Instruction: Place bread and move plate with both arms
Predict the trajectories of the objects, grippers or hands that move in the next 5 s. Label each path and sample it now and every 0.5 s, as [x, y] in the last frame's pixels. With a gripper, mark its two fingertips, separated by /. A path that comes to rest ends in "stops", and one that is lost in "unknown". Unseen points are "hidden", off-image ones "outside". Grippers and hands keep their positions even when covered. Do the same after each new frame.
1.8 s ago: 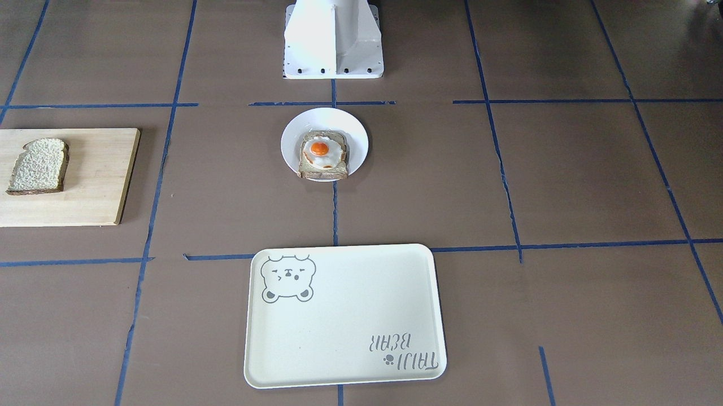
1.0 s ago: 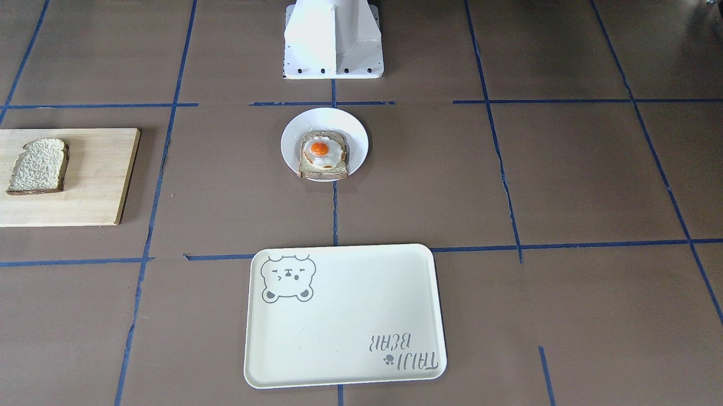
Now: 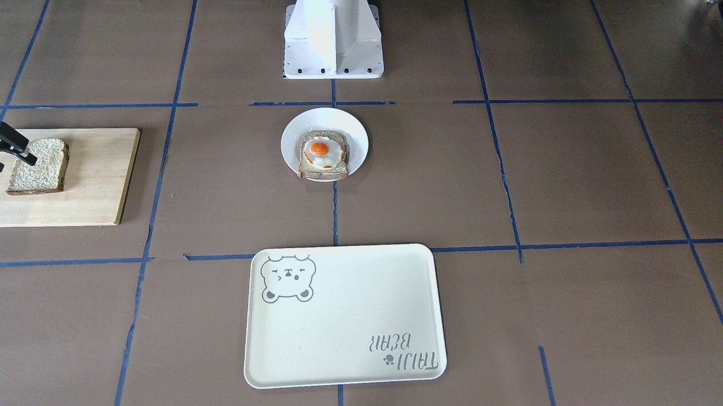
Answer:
plain bread slice: [38, 166] [38, 166] [39, 166] [46, 163] [53, 160] [60, 157] [83, 149] [175, 154] [257, 157] [286, 148] [314, 139]
robot's right gripper: [37, 163]/[6, 170] [38, 157]/[13, 162] [40, 155]/[19, 159] [37, 157]/[27, 158] [32, 156]/[31, 156] [43, 148]/[41, 148] [59, 138]/[58, 138] [127, 148]/[126, 149] [248, 146]/[247, 147] [291, 139]/[290, 139] [304, 123]/[303, 124]

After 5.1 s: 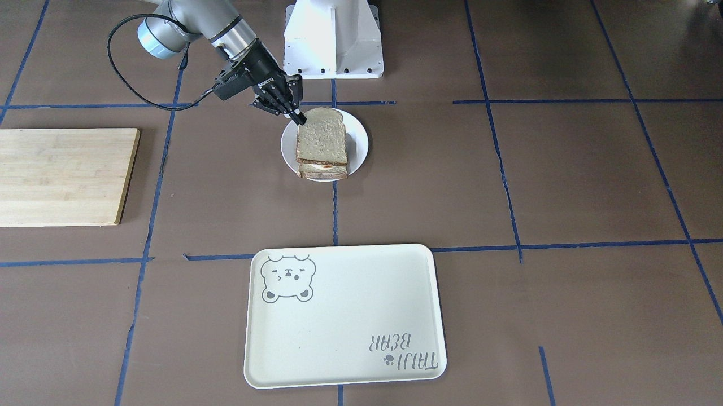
robot's left gripper: outside outside outside outside outside outside outside outside/[722, 135] [678, 146]/[635, 134] [548, 131]/[516, 119] [471, 127]/[447, 115]
robot's right gripper: [304, 123]/[303, 123] [300, 124]/[299, 124] [302, 127]/[301, 128] [304, 131]/[303, 131] [309, 129]/[301, 132] [307, 131]/[278, 140] [229, 161]/[192, 168] [69, 165]/[25, 179] outside outside outside

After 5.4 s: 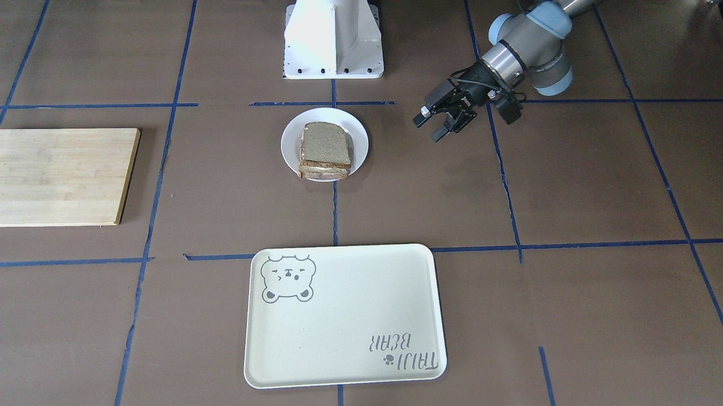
plain bread slice: [324, 147] [324, 147] [324, 147] [324, 147] [324, 147] [323, 146] [321, 145] [322, 150] [330, 167] [337, 183] [339, 244]
white round plate: [324, 144] [324, 144] [324, 144] [324, 144] [324, 144] [323, 144] [322, 142] [323, 148] [331, 168] [338, 189] [340, 249]
bread slice with fried egg: [323, 156] [323, 156] [323, 156] [323, 156] [323, 156] [322, 155] [320, 154] [322, 161] [331, 182] [340, 203] [343, 266]
robot's left gripper: [432, 139]/[416, 125] [396, 146]/[380, 132] [379, 146]/[360, 135] [369, 141]/[352, 132] [365, 136]/[349, 128] [360, 137]/[347, 131] [356, 138]/[350, 136] [347, 134]/[346, 133] [343, 127]/[342, 127] [361, 155]/[360, 155] [370, 226]/[369, 226]

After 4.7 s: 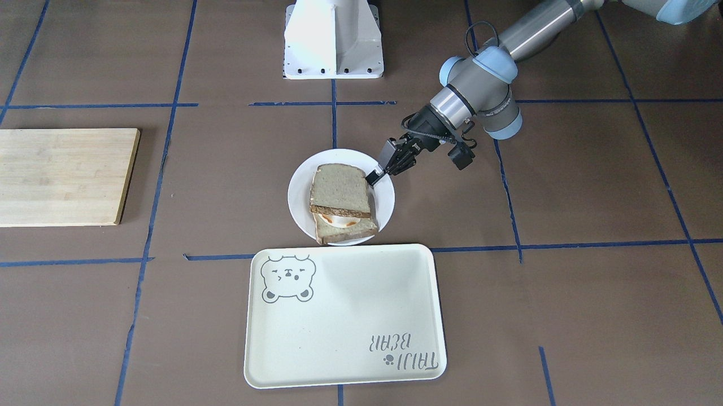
plain bread slice: [340, 191] [338, 284] [337, 308] [336, 320] stops
white round plate: [341, 197] [339, 289] [338, 312] [337, 323] stops
bread slice with fried egg: [343, 212] [342, 308] [340, 330] [338, 341] stops
robot's left gripper: [369, 180]/[369, 179] [368, 263]/[367, 263] [361, 294]/[360, 294] [386, 281]/[367, 288] [427, 230]/[394, 237] [522, 158]/[478, 154] [665, 123]/[616, 115] outside/[715, 103] outside outside outside

